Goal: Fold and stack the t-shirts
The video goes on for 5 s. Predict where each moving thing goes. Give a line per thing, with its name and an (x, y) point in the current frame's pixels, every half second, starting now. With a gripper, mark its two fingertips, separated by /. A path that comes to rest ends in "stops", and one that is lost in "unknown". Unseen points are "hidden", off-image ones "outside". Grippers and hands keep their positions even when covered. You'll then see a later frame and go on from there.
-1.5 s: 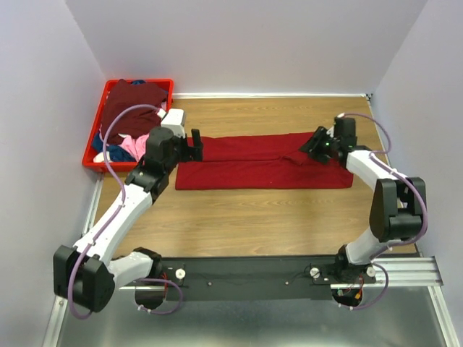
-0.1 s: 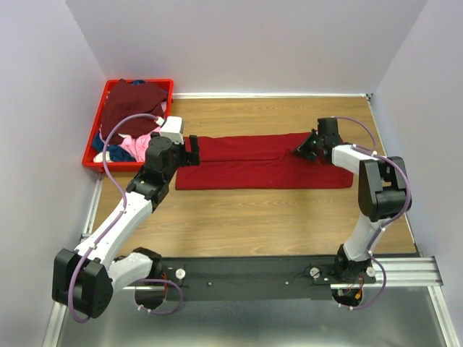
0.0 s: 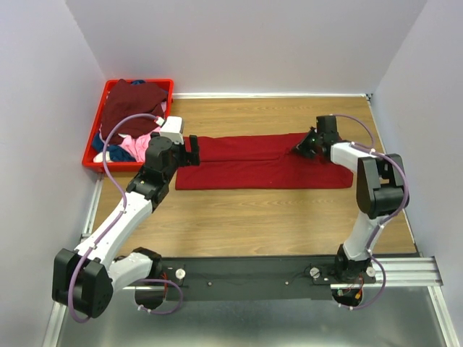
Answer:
robot's right gripper: (292, 149)/(293, 149) (286, 132)/(289, 134) (292, 138)/(304, 142) (297, 149)/(310, 151) (310, 126)/(321, 129) (284, 139)/(293, 142) (281, 144)/(287, 146) (280, 141)/(280, 141) (273, 141)/(275, 142) (300, 130)/(308, 131) (313, 136)/(319, 138)

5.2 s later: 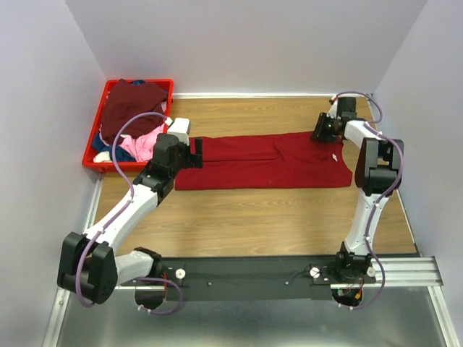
dark red t-shirt: (265, 162) (265, 162) (265, 162) (265, 161) (265, 160) (265, 160) (264, 165) (262, 171) (261, 172) (264, 169) (274, 155)
robot's left gripper: (178, 148)/(201, 151) (179, 148)/(201, 152) (179, 149)/(201, 152) (179, 150)/(202, 153) (183, 148)/(205, 151) (203, 147)/(222, 153) (201, 168)/(219, 175) (226, 222)/(242, 231) (208, 154)/(229, 159) (187, 143)/(209, 147) (193, 145)/(215, 150)
robot's right gripper: (311, 138)/(317, 140) (313, 139)/(313, 139) (314, 135)/(314, 135) (314, 128)/(314, 128) (316, 129)/(326, 132) (315, 168)/(324, 175) (309, 147)/(317, 154) (294, 120)/(300, 125) (290, 116)/(296, 121) (280, 142)/(287, 147) (289, 126)/(297, 130)

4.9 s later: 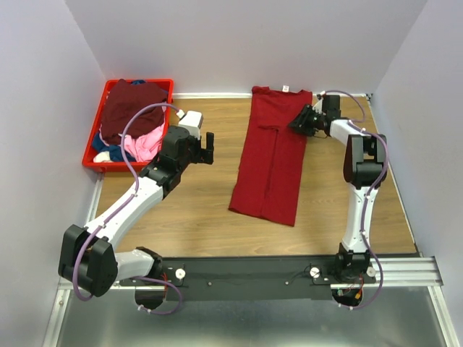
robot's left gripper: (189, 142)/(212, 147) (216, 177)/(234, 182) (237, 201)/(245, 204) (246, 209)/(246, 209) (243, 207)/(244, 207) (236, 208)/(237, 208) (234, 210)/(235, 211) (224, 184)/(236, 187) (223, 194)/(234, 198) (226, 198)/(237, 202) (229, 203)/(237, 207)
robot's right gripper: (288, 127)/(295, 131) (287, 146)/(297, 149) (288, 218)/(297, 221) (287, 226)/(295, 229) (287, 215)/(295, 217) (286, 213)/(293, 216) (288, 223)/(295, 225) (295, 213)/(303, 215) (294, 220)/(302, 222) (294, 222)/(294, 222) (294, 222)/(294, 222)

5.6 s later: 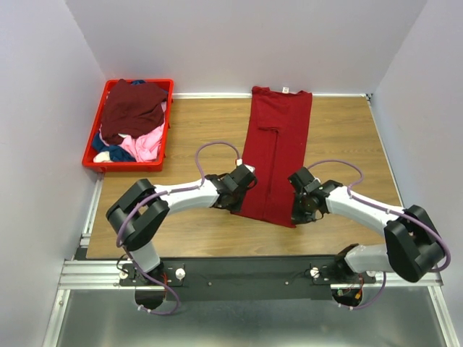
dark red t-shirt: (274, 157) (269, 159) (265, 160) (260, 160) stops
robot's left gripper: (236, 208)/(236, 208) (239, 249)/(239, 249) (230, 172)/(230, 172) (232, 159)/(232, 159) (231, 161)/(231, 161) (231, 163)/(231, 163) (228, 161)/(235, 162) (233, 162)/(243, 164) (244, 191)/(244, 191) (246, 193)/(246, 193) (240, 183)/(240, 183)
robot's right gripper: (294, 222)/(294, 222) (282, 245)/(282, 245) (296, 184)/(296, 184) (297, 170)/(297, 170) (293, 170)/(293, 170) (294, 169)/(294, 169) (294, 171)/(294, 171) (282, 166)/(288, 166) (271, 180)/(272, 180) (275, 138)/(277, 138) (269, 151)/(271, 151)

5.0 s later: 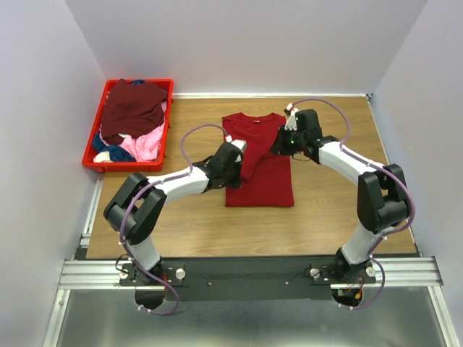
robot's left gripper: (240, 183)/(240, 183) (237, 186)/(237, 186) (235, 190)/(235, 190) (231, 185)/(232, 185) (244, 184)/(244, 184) (233, 200)/(233, 200) (221, 182)/(224, 183) (210, 185)/(218, 186) (215, 187)/(227, 189) (218, 190)/(231, 192) (219, 191)/(232, 193)
robot's right gripper: (269, 151)/(271, 151) (259, 177)/(261, 177) (243, 163)/(244, 164) (243, 132)/(244, 133) (271, 180)/(272, 181) (286, 196)/(286, 197) (259, 190)/(260, 191) (251, 205)/(253, 206) (273, 177)/(284, 180) (288, 198)/(297, 199) (286, 201)/(294, 201)

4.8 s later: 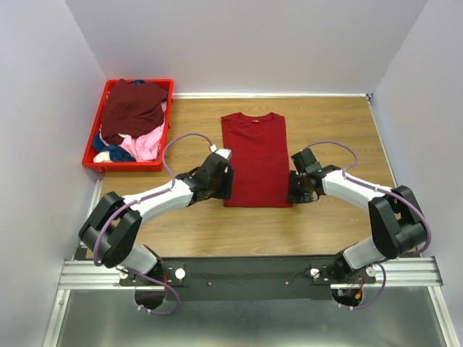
dark red t-shirt: (256, 161) (256, 161) (256, 162) (256, 162) (256, 162) (256, 162) (256, 162) (253, 194) (252, 197) (251, 185) (251, 180)
robot's left gripper: (218, 190)/(231, 192) (219, 191)/(232, 194) (219, 191)/(232, 193) (220, 192)/(233, 196) (223, 195)/(235, 199) (220, 199)/(231, 202) (229, 202)/(232, 203) (233, 239)/(233, 239) (228, 194)/(228, 194) (220, 173)/(220, 173) (217, 168)/(217, 168)
robot's right gripper: (287, 200)/(296, 201) (286, 201)/(294, 201) (287, 203)/(295, 204) (286, 205)/(290, 206) (286, 206)/(286, 206) (286, 206)/(286, 206) (286, 205)/(286, 205) (282, 236)/(282, 236) (287, 187)/(287, 187) (287, 160)/(287, 160) (278, 155)/(278, 155)

